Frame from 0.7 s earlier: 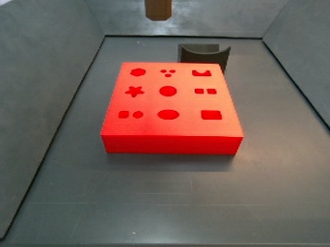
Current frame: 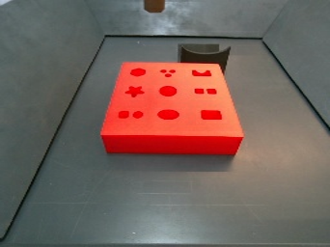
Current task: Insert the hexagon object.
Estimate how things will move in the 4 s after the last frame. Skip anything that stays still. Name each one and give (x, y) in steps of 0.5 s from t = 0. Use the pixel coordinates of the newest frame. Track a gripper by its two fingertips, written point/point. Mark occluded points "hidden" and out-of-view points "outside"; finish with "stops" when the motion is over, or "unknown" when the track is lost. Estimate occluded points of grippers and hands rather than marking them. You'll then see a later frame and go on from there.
brown hexagonal peg: (154, 3) (149, 13) (144, 23) (140, 33) (139, 43) (137, 51) (134, 55) (136, 63) (138, 71)
robot gripper: outside outside outside (131, 29)/(150, 24) (131, 39)/(149, 34) (129, 47)/(147, 43) (125, 52)/(143, 48) (128, 62)/(145, 57) (131, 71)/(147, 66)

